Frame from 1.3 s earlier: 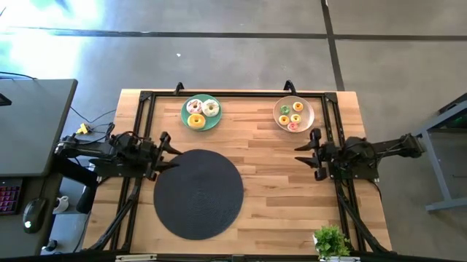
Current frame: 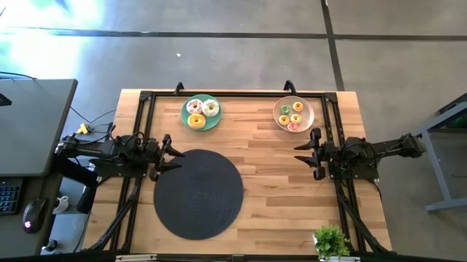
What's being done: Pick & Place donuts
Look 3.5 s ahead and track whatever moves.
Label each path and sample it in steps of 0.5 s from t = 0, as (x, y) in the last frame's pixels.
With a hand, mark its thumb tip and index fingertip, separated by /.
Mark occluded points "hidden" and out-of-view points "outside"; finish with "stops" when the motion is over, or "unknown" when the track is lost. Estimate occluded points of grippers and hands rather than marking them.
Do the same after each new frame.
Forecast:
gloved human hand: outside outside outside outside outside outside (10, 226)/(19, 211) (22, 217)/(32, 204)

